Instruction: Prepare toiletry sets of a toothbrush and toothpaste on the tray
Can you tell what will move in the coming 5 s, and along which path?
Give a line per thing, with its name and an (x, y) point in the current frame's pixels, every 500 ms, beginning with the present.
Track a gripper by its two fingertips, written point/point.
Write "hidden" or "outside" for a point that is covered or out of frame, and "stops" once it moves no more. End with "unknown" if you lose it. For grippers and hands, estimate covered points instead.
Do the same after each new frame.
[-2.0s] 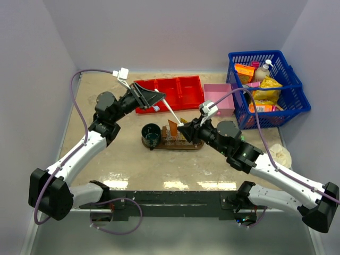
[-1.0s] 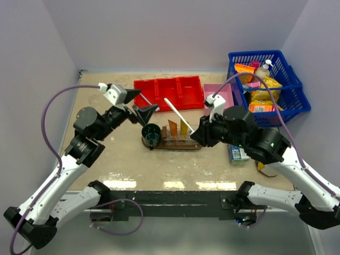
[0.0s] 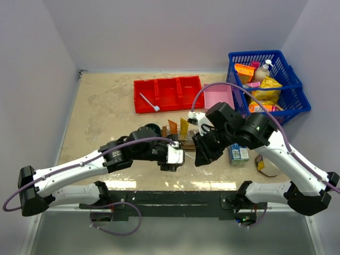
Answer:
white toothbrush: (184, 153) (183, 157) (183, 160) (183, 151) (184, 147) (185, 147) (186, 146) (198, 132) (199, 123) (196, 121) (195, 122)
robot's left gripper: (184, 146)/(183, 164) (183, 151)/(183, 157) (184, 158)/(184, 160) (184, 153)/(185, 155) (185, 150)/(185, 152) (184, 150)/(185, 152) (183, 147)/(186, 154) (169, 128)/(180, 146) (150, 117)/(167, 131) stops
robot's right gripper: (197, 163)/(199, 161) (196, 164)/(199, 162) (194, 163)/(201, 157) (196, 151)/(207, 144) (189, 144)/(199, 138) (189, 140)/(194, 138) (189, 139)/(193, 137) (202, 125)/(206, 123) (197, 117)/(201, 115) (194, 114)/(198, 112) (192, 117)/(196, 115)

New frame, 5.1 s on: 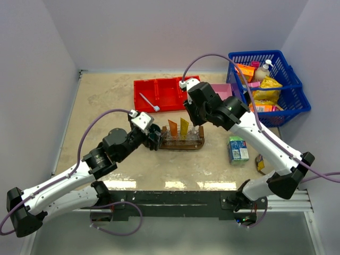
white toothbrush: (194, 123) (194, 127) (193, 130) (192, 132) stops
robot's left gripper: (150, 118)/(167, 131) (150, 118)/(167, 132) (151, 118)/(167, 132) (151, 119)/(167, 132) (151, 119)/(167, 132) (151, 119)/(168, 132) (151, 119)/(167, 132) (143, 100)/(161, 104) (144, 102)/(158, 101) (146, 98)/(152, 95) (144, 97)/(150, 94)
robot's right gripper: (192, 118)/(196, 116) (192, 121)/(195, 119) (191, 124)/(194, 122) (190, 124)/(194, 122) (192, 125)/(196, 123) (189, 127)/(199, 121) (187, 127)/(202, 119) (191, 111)/(208, 104) (192, 113)/(207, 106) (192, 117)/(206, 109) (194, 117)/(209, 110)

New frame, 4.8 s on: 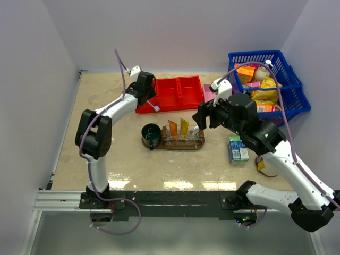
pale blue toothbrush with capped head: (150, 102) (150, 102) (150, 102) (148, 102) (148, 99) (147, 93) (148, 99) (144, 106) (139, 113) (140, 117) (143, 120)
robot's left gripper: (146, 94)/(152, 91) (145, 100)/(151, 97) (145, 103)/(150, 101) (147, 103)/(148, 103) (147, 101)/(148, 100) (147, 92)/(149, 92) (149, 100)/(150, 99) (146, 108)/(147, 107) (141, 120)/(142, 119) (141, 120)/(143, 120) (145, 126)/(146, 127)
robot's right gripper: (193, 116)/(208, 108) (195, 120)/(209, 112) (195, 121)/(210, 113) (195, 121)/(209, 114) (194, 121)/(209, 114) (195, 120)/(210, 113) (180, 120)/(192, 111) (144, 131)/(156, 119) (131, 137)/(140, 124) (125, 143)/(130, 127) (122, 148)/(124, 130)

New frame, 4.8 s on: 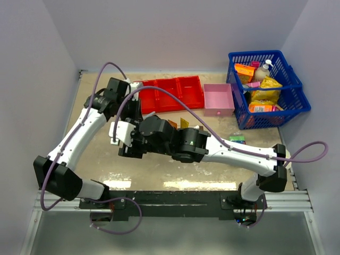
pale blue toothbrush with capped head: (142, 119) (144, 122) (146, 125) (146, 126) (146, 126) (147, 126) (148, 127) hidden hidden hidden hidden
robot's left gripper: (143, 123)/(144, 123) (145, 129)/(146, 129) (145, 129)/(147, 130) (146, 130)/(148, 130) (146, 129)/(148, 130) (145, 127)/(151, 129) (141, 122)/(156, 127) (133, 108)/(151, 111) (119, 96)/(140, 96) (114, 98)/(135, 98) (114, 99)/(134, 98)
robot's right gripper: (124, 147)/(127, 130) (122, 147)/(123, 129) (125, 145)/(125, 131) (127, 141)/(127, 131) (127, 135)/(127, 130) (128, 135)/(129, 130) (132, 131)/(133, 127) (135, 126)/(138, 121) (163, 100)/(167, 96) (177, 85)/(183, 83) (185, 87)/(191, 86)

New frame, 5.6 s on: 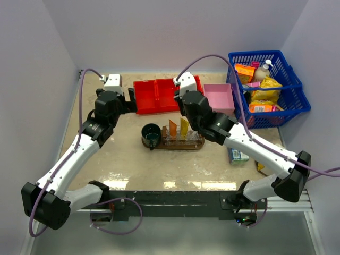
robot's right gripper: (181, 98)/(186, 96) (183, 106)/(187, 104) (184, 108)/(189, 106) (184, 111)/(189, 109) (185, 114)/(190, 112) (184, 115)/(189, 113) (184, 116)/(188, 113) (182, 117)/(186, 115) (182, 117)/(186, 115) (180, 120)/(189, 115) (176, 122)/(192, 113)

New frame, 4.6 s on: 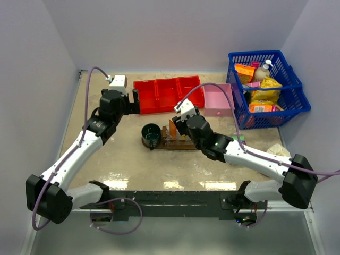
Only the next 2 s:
robot's left gripper: (119, 100)/(139, 101) (119, 100)/(139, 101) (115, 99)/(135, 99) (99, 99)/(120, 96) (82, 100)/(103, 93)
robot's right gripper: (179, 120)/(189, 114) (176, 121)/(193, 112) (179, 115)/(198, 107) (208, 99)/(228, 99) (233, 98)/(253, 102)

